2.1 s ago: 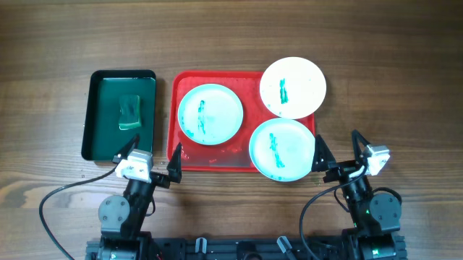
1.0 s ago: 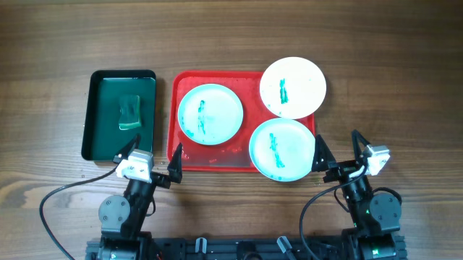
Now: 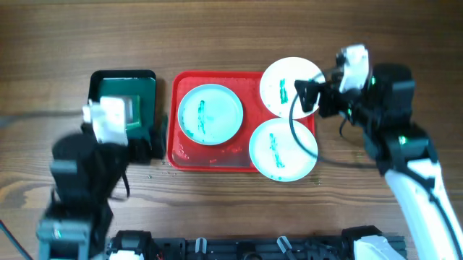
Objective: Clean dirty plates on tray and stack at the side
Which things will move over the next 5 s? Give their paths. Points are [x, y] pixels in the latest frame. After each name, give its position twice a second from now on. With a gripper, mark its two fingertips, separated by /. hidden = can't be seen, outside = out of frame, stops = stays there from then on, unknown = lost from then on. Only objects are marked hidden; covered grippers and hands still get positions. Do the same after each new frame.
green sponge: [130, 112] [130, 112] [130, 112] [130, 112] [130, 112] [130, 113] [145, 114] [190, 102] [202, 122] [202, 124] [198, 119]
robot's left gripper: [119, 108]/[163, 114] [137, 99]/[172, 93] [110, 96]/[147, 86] [115, 100]/[142, 92] [121, 107]/[139, 103] [128, 112]/[141, 110] [135, 104]/[135, 104] [197, 104]/[197, 104] [209, 127]/[209, 127] [192, 109]/[192, 109] [211, 113]/[211, 113]
robot's right gripper: [295, 79]/[329, 72] [244, 107]/[270, 102] [237, 102]/[253, 102] [241, 109]/[241, 109] [241, 109]/[241, 109] [241, 109]/[242, 109] [241, 109]/[241, 109] [239, 113]/[240, 113] stops

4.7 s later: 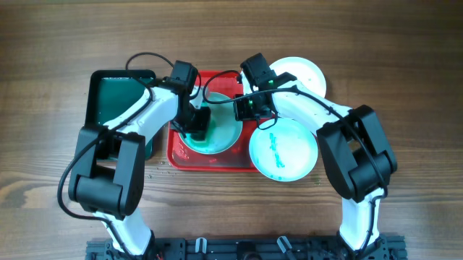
green sponge: [199, 128] [197, 113] [200, 106] [212, 112] [183, 106] [158, 98] [157, 97] [162, 97] [175, 97] [188, 97] [192, 96]
light blue plate: [211, 123] [209, 116] [209, 115] [209, 117] [217, 116] [232, 100] [230, 109] [243, 126] [295, 123] [347, 119] [360, 119]
robot's left gripper: [205, 131]/[205, 131] [189, 111]/[189, 111] [220, 115]/[221, 115] [209, 127]/[209, 127] [172, 86]/[172, 86] [155, 88]/[155, 88] [155, 88]/[155, 88] [157, 88]/[157, 87] [172, 80]/[172, 80] [181, 82]/[181, 82] [191, 86]/[192, 86]
robot's right gripper: [238, 116]/[238, 116] [239, 116]/[239, 116] [239, 115]/[239, 115] [238, 116]/[238, 116] [239, 117]/[239, 117] [266, 96]/[266, 96] [265, 86]/[265, 86] [291, 80]/[291, 80] [394, 126]/[394, 126] [336, 121]/[348, 128] [315, 146]/[318, 147]

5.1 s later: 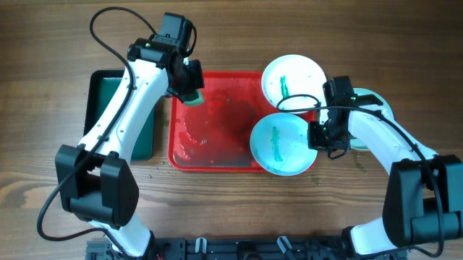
green sponge: [192, 95] [192, 95] [204, 109] [217, 123] [210, 124] [203, 125] [196, 126] [230, 107] [207, 123] [193, 123] [189, 102]
light blue plate: [284, 144] [224, 124] [222, 124] [221, 124] [218, 124] [216, 125] [214, 125] [218, 118] [216, 130] [215, 134] [216, 126]
robot's left gripper: [191, 86]/[192, 86] [192, 85]/[192, 85] [196, 98]/[196, 98] [224, 122]/[224, 122] [190, 117]/[190, 117] [238, 119]/[238, 119] [200, 129]/[200, 129] [235, 106]/[235, 106] [199, 107]/[200, 107] [222, 141]/[222, 141] [196, 94]/[196, 94]
robot's right gripper: [316, 146]/[316, 146] [257, 125]/[257, 126] [252, 125]/[252, 125] [250, 126]/[250, 126] [245, 126]/[246, 126] stops

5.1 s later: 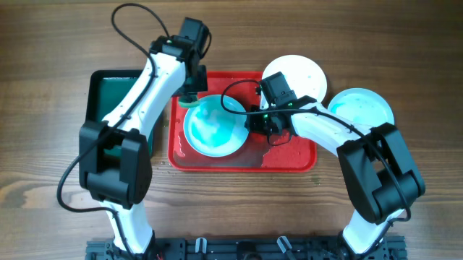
green sponge: [189, 97] [191, 94] [193, 87] [193, 88] [193, 88] stops
light blue plate: [216, 125] [235, 110] [258, 84] [265, 82] [298, 96] [361, 113] [360, 118] stops
white plate: [294, 84] [294, 84] [294, 84] [294, 84] [294, 84] [294, 84] [293, 86] [289, 98] [288, 103] [281, 104] [243, 117]
robot's left gripper: [189, 90]/[189, 90] [191, 86]/[191, 86] [192, 78]/[192, 78] [192, 78]/[192, 78] [192, 79]/[192, 79] stops
robot's right gripper: [246, 125]/[249, 126] [268, 109]/[269, 109] [285, 94]/[286, 94] [279, 101]/[279, 100] [361, 91]/[361, 91] [385, 126]/[393, 134] [315, 91]/[323, 95] [263, 127]/[272, 128] [317, 86]/[325, 87] [313, 102]/[313, 103] [257, 110]/[268, 108]

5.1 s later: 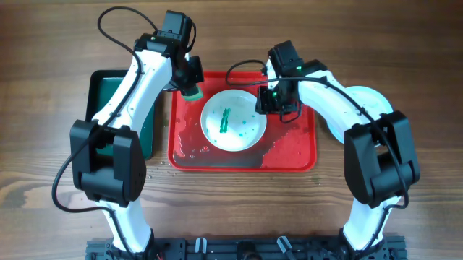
green sponge: [192, 92] [204, 97] [206, 103] [209, 108] [211, 107] [212, 102] [228, 112] [221, 109] [222, 116] [220, 119] [204, 109]
white plate: [234, 120] [239, 120] [234, 117] [228, 113] [226, 109] [225, 105] [227, 109] [225, 111] [223, 114] stops
robot's left gripper: [192, 83]/[192, 83] [206, 88]/[206, 88] [209, 89]/[209, 89] [211, 105]/[211, 105] [241, 130]/[241, 130] [207, 95]/[207, 94] [226, 126]/[226, 126] [229, 89]/[230, 89] [214, 114]/[214, 114] [247, 101]/[247, 101] [200, 104]/[200, 104]
robot's right gripper: [256, 110]/[267, 111] [257, 119]/[265, 120] [261, 116]/[266, 117] [256, 115]/[256, 115] [257, 114]/[257, 114] [254, 111]/[254, 111] [254, 112]/[255, 112] [256, 109]/[256, 110] [253, 113]/[253, 113] [254, 111]/[255, 111] [251, 112]/[251, 112]

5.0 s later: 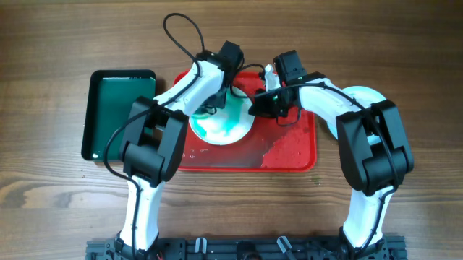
green sponge: [204, 109] [225, 120] [221, 95] [203, 107] [205, 107] [207, 107] [207, 107] [207, 106] [208, 104] [189, 103] [141, 102]
white plate: [221, 116] [224, 117] [225, 108] [236, 114] [276, 92] [294, 75] [293, 81] [302, 90] [342, 98] [364, 116] [361, 118]
robot's left gripper: [200, 104]/[200, 104] [239, 119]/[239, 119] [212, 88]/[212, 88] [198, 101]/[198, 101] [206, 99]/[206, 99] [206, 98]/[207, 98] [207, 98]/[207, 98] [207, 96]/[207, 96] [207, 95]/[208, 95] [207, 96]/[207, 96] [138, 93]/[138, 93]
robot's right gripper: [251, 112]/[251, 112] [253, 112]/[253, 112] [254, 110]/[254, 110] [262, 118]/[262, 118] [314, 88]/[314, 88] [320, 76]/[321, 76] [325, 72]/[325, 72] [307, 100]/[308, 100] [395, 121]/[395, 121] [377, 129]/[387, 140] [337, 91]/[367, 103]

